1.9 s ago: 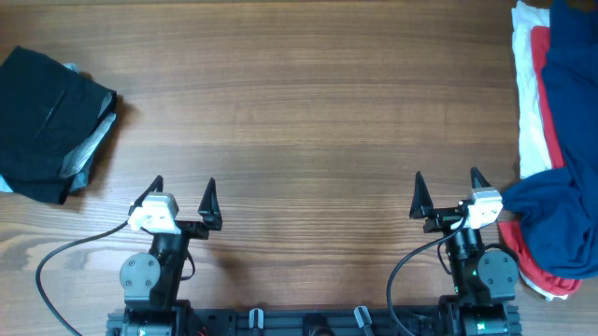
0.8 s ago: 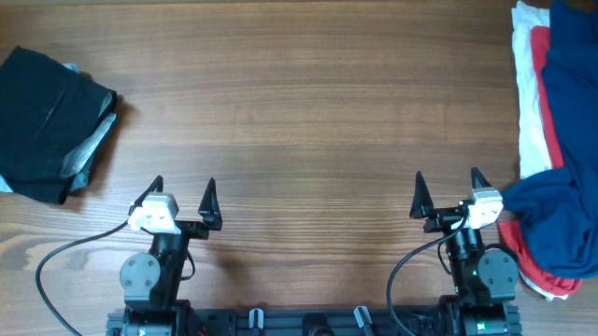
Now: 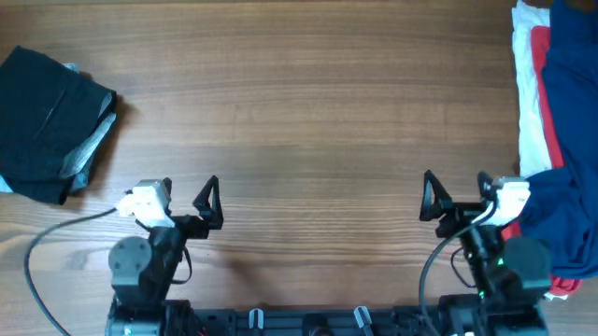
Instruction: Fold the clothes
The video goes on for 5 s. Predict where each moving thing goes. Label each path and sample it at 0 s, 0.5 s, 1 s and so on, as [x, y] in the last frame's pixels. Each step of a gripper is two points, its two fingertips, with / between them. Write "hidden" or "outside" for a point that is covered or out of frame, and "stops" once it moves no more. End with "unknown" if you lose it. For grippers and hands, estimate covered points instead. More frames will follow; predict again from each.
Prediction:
blue shirt: [572, 145] [572, 145] [572, 145] [569, 138] [543, 114] [464, 124] [406, 126] [406, 126] [382, 129] [259, 147] [255, 146]
robot's left gripper: [170, 179]/[213, 179] [173, 180]/[217, 167] [173, 180]/[217, 167] [173, 179]/[217, 166] [173, 179]/[217, 166] [173, 177]/[216, 164] [175, 173]/[218, 161] [266, 177]/[304, 170] [313, 191]/[313, 191] [134, 150]/[165, 122] [249, 172]/[286, 164]
robot's right gripper: [429, 173]/[478, 173] [449, 162]/[493, 184] [550, 194]/[571, 231] [556, 220]/[556, 221] [489, 112]/[489, 112] [339, 125]/[339, 124] [379, 109]/[433, 106] [452, 146]/[507, 161] [451, 152]/[506, 166] stops

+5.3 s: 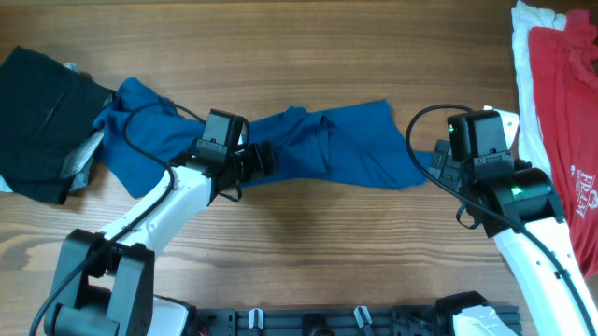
blue shirt: [252, 146] [252, 146] [252, 146] [252, 148] [252, 148] [252, 148] [248, 156] [242, 166] stops
robot's left gripper: [240, 170]/[278, 159] [253, 175]/[275, 170] [254, 175]/[264, 173] [222, 222]/[222, 222] [235, 218]/[266, 185] [256, 205]/[273, 178] [247, 206]/[247, 206] [148, 214]/[148, 214] [137, 220]/[137, 220] stops
robot's right gripper: [448, 155]/[503, 169] [446, 156]/[500, 170] [446, 156]/[500, 170] [446, 156]/[500, 170] [445, 156]/[500, 169] [445, 156]/[500, 169] [439, 157]/[493, 170] [391, 177]/[437, 186] [397, 195]/[437, 211] [396, 177]/[430, 189] [386, 152]/[419, 160]

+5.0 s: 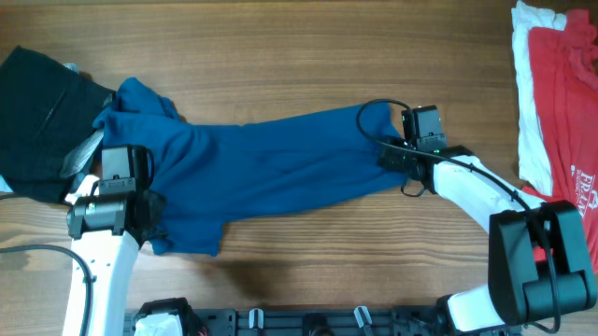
blue shirt: [242, 166] [244, 166] [246, 166] [247, 166] [249, 167] [301, 159] [337, 117] [348, 47] [315, 69] [307, 99] [307, 125]
robot's left gripper: [138, 220]/[138, 220] [138, 219]/[138, 219] [138, 218]/[138, 218] [138, 218]/[138, 218] [138, 218]/[138, 218] [134, 165]/[134, 165] [71, 117]/[71, 117] outside [191, 70]/[191, 70] [200, 187]/[200, 187] [179, 212]/[179, 212]
robot's right gripper: [386, 152]/[419, 160] [411, 133]/[455, 147] [419, 180]/[446, 199] [423, 173]/[435, 183] [427, 182]/[428, 182] [492, 116]/[493, 116] [591, 71]/[591, 72] outside [510, 65]/[510, 66] [479, 143]/[479, 143] [482, 190]/[482, 190]

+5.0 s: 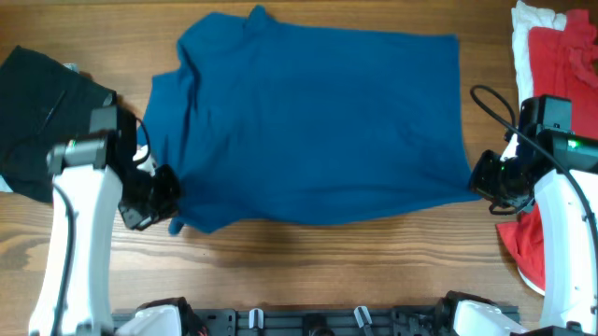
blue shirt: [307, 125] [306, 124] [304, 123] [303, 121] [302, 119] [301, 117] stops
robot's left gripper: [179, 212]/[179, 212] [168, 209]/[168, 209] [160, 181]/[160, 181] [161, 156]/[161, 156] [166, 154]/[166, 154] [164, 141]/[165, 141] [164, 141]/[165, 140] [161, 150]/[183, 132] [227, 169]/[252, 163] [242, 177]/[242, 177] [229, 137]/[235, 136]
robot's right gripper: [482, 190]/[482, 190] [487, 193]/[487, 193] [485, 176]/[485, 177] [476, 153]/[476, 153] [476, 144]/[477, 144] [466, 146]/[467, 147] [456, 131]/[460, 133] [446, 137]/[457, 142] [434, 161]/[441, 164] [435, 164]/[436, 164] [434, 166]/[434, 166]

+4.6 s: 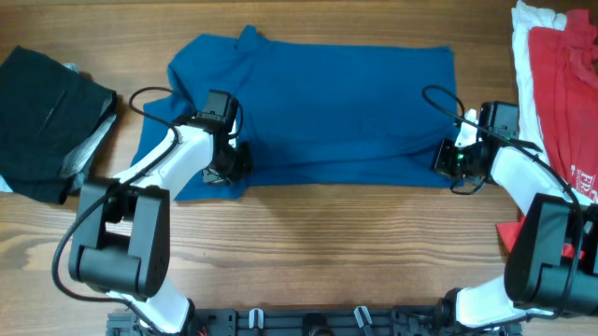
blue shirt: [298, 116] [298, 114] [298, 114] [298, 114] [298, 112] [299, 112] [301, 112] [303, 112] [301, 118] [293, 147] [296, 165]
robot's left gripper: [242, 176]/[242, 176] [228, 128]/[235, 127] [232, 164]/[244, 162] [239, 159]/[255, 158] [237, 145]/[237, 145] [206, 149]/[226, 148] [209, 157]/[209, 157] [156, 167]/[196, 146] [157, 187]/[174, 174] [142, 234]/[154, 221] [135, 214]/[169, 186]
robot's right gripper: [435, 164]/[435, 164] [433, 166]/[434, 166] [433, 166]/[434, 166] [433, 166]/[434, 166] [433, 166]/[434, 166] [433, 166]/[434, 166] [433, 166]/[434, 166] [433, 166]/[434, 166] [432, 170]/[433, 170] [442, 208]/[442, 208] [461, 184]/[482, 199]

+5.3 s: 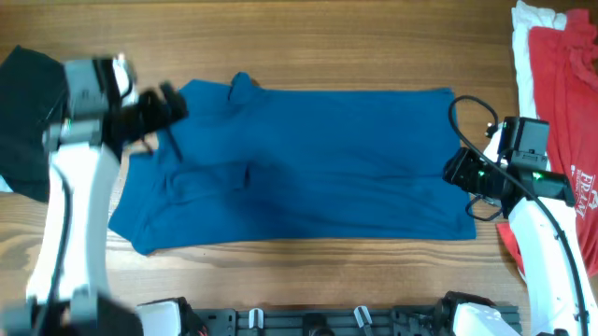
blue shirt: [296, 165] [296, 165] [296, 166] [297, 167] [297, 167] [297, 171] [297, 180] [294, 191] [292, 198] stops
robot's left gripper: [142, 119]/[184, 98] [177, 91]/[214, 83] [197, 98]/[197, 98] [189, 108]/[189, 108] [189, 108]/[189, 108] [186, 101]/[186, 101] [179, 127]/[179, 127] [154, 160]/[154, 160] [159, 188]/[159, 188] [139, 184]/[156, 175] [173, 153]/[200, 142]
robot's right gripper: [448, 166]/[473, 178] [446, 166]/[472, 178] [446, 166]/[471, 179] [453, 72]/[477, 82] [425, 87]/[441, 92] [457, 104]/[457, 105] [471, 132]/[474, 133] [478, 157]/[482, 158] [462, 193]/[474, 195] [488, 184]/[502, 189] [454, 155]/[469, 160]

